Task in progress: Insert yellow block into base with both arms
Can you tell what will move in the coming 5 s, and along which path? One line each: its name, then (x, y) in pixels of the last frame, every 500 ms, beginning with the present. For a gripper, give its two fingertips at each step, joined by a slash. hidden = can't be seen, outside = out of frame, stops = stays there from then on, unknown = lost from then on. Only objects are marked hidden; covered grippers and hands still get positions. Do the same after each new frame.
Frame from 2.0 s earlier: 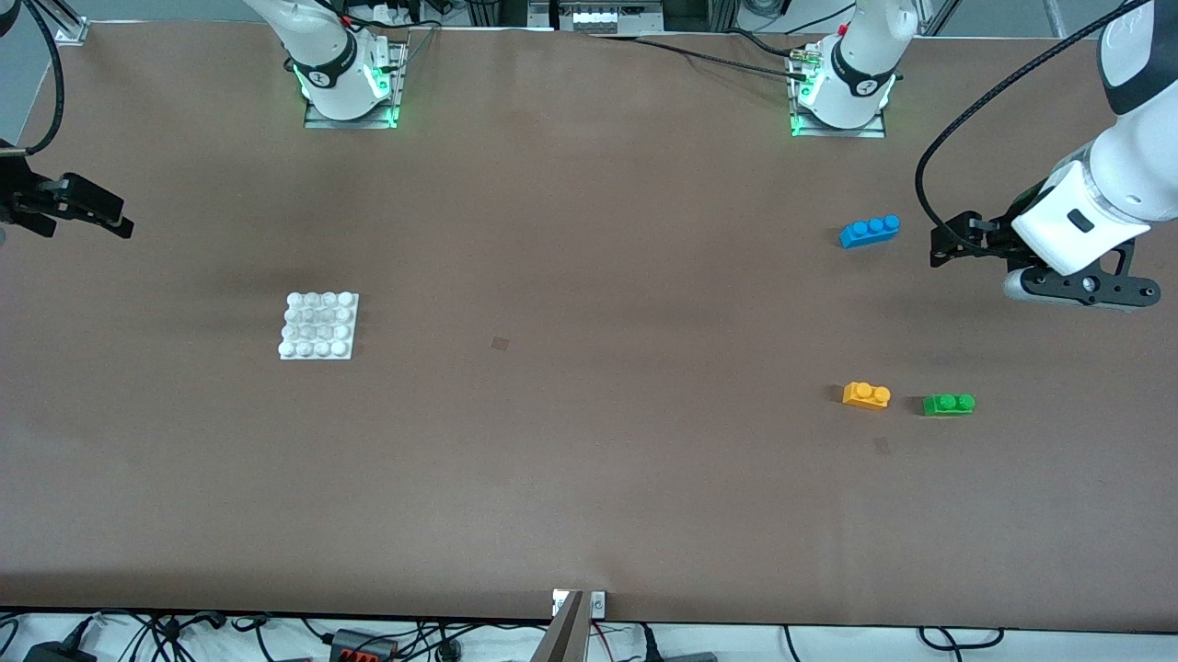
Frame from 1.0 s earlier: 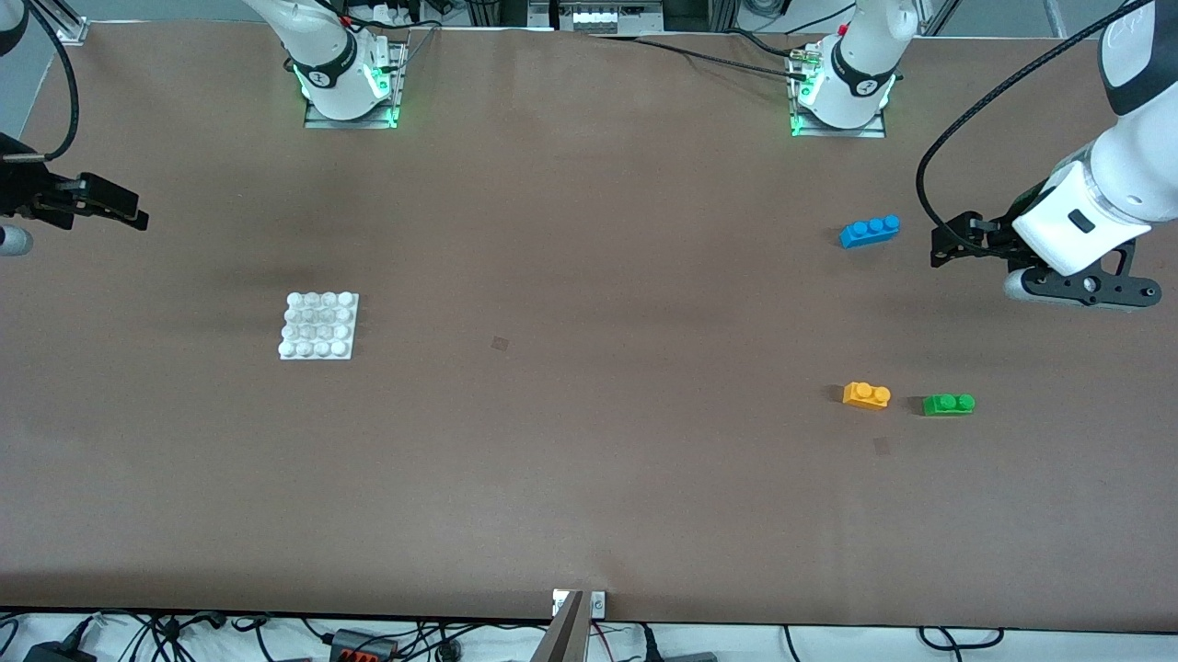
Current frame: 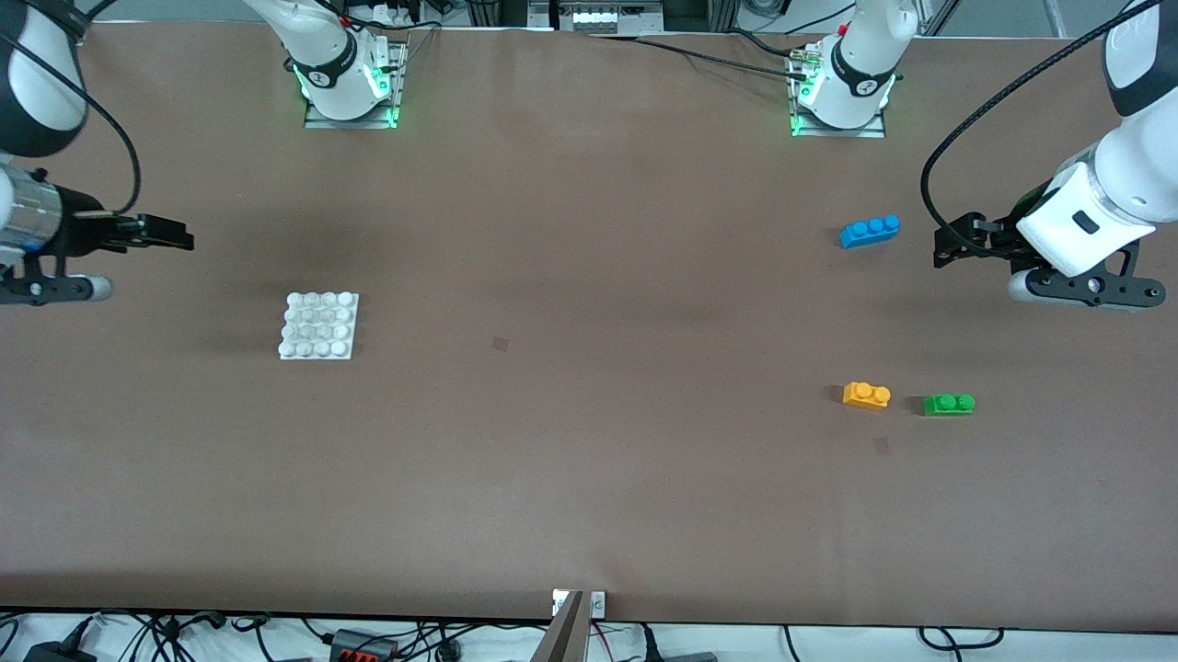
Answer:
white studded base: (318, 326) (318, 326) (318, 326) (318, 326) (323, 325) (346, 323) (374, 322) (449, 323) (504, 320) (558, 318) (593, 316)
robot's left gripper: (936, 261)/(1007, 269) (936, 261)/(1007, 269) (906, 286)/(971, 293) (857, 383)/(910, 387) (862, 395)/(913, 399) (853, 397)/(902, 401) (850, 397)/(899, 401) (842, 390)/(890, 395) (841, 392)/(886, 397) (845, 394)/(879, 398) (843, 396)/(877, 400)
robot's right gripper: (126, 246)/(187, 243) (200, 301)/(252, 300) (257, 318)/(300, 317) (265, 328)/(307, 324) (283, 328)/(310, 325) (289, 328)/(315, 325) (337, 328)/(364, 321) (420, 328)/(444, 320) (477, 324)/(502, 317) (541, 319)/(567, 313) (558, 318)/(584, 312)

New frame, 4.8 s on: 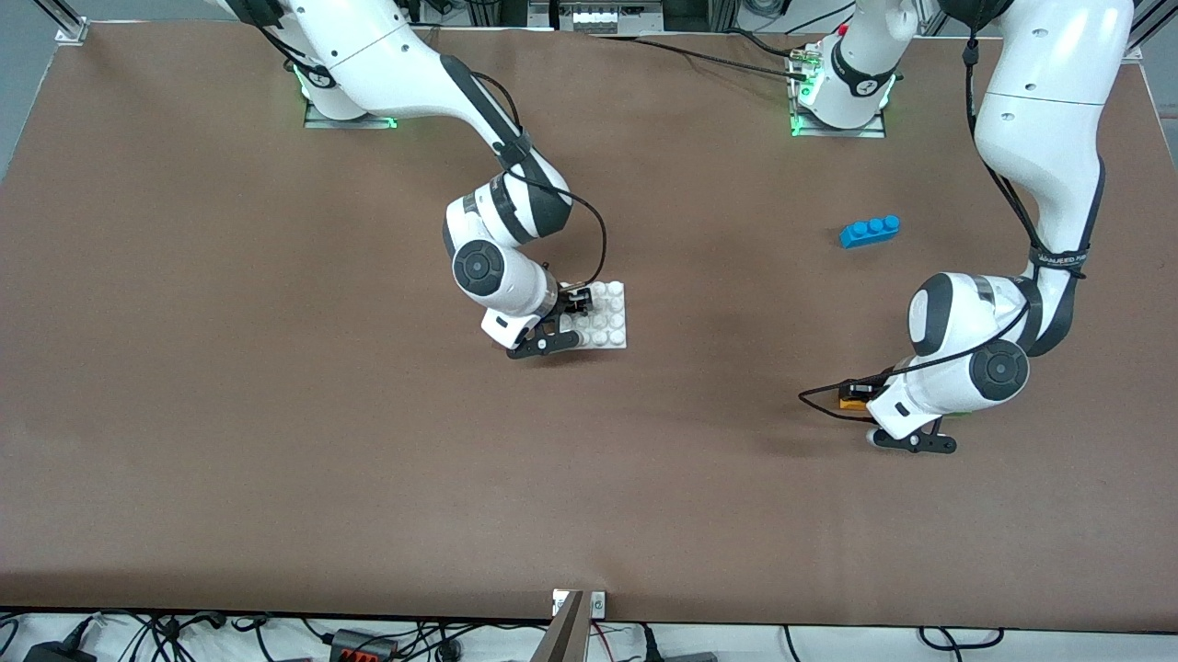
yellow block: (860, 393) (853, 388) (846, 380) (842, 365) (802, 352) (753, 339) (653, 318) hidden (624, 301) stops
robot's left gripper: (844, 396)/(878, 399) (841, 397)/(876, 401) (825, 371)/(859, 379) (824, 359)/(857, 368) (817, 356)/(850, 366) (737, 334)/(772, 340) (635, 315)/(671, 318) (603, 307)/(637, 309) stops
robot's right gripper: (556, 318)/(582, 312) (561, 316)/(588, 312) (569, 315)/(597, 310) (568, 314)/(608, 306) (544, 306)/(592, 297) (385, 317)/(441, 308) (184, 249)/(249, 230) (88, 194)/(161, 176) (107, 206)/(176, 191) (55, 221)/(133, 210) (50, 225)/(127, 216)

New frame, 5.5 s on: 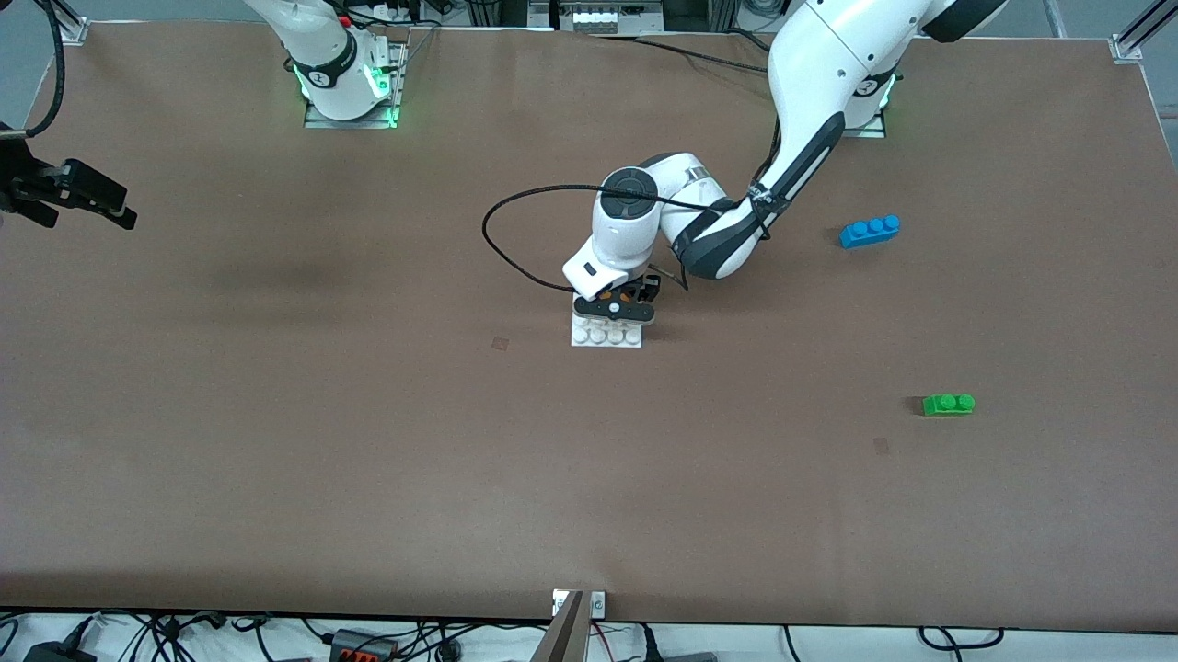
robot's left gripper: (595, 299)/(628, 303) (595, 300)/(628, 303) (592, 296)/(625, 299) (591, 291)/(624, 294) (591, 292)/(627, 294) (599, 308)/(649, 310) (671, 329)/(725, 333) (756, 306)/(815, 310) (843, 245)/(910, 246) (897, 204)/(967, 211) (917, 219)/(990, 225)

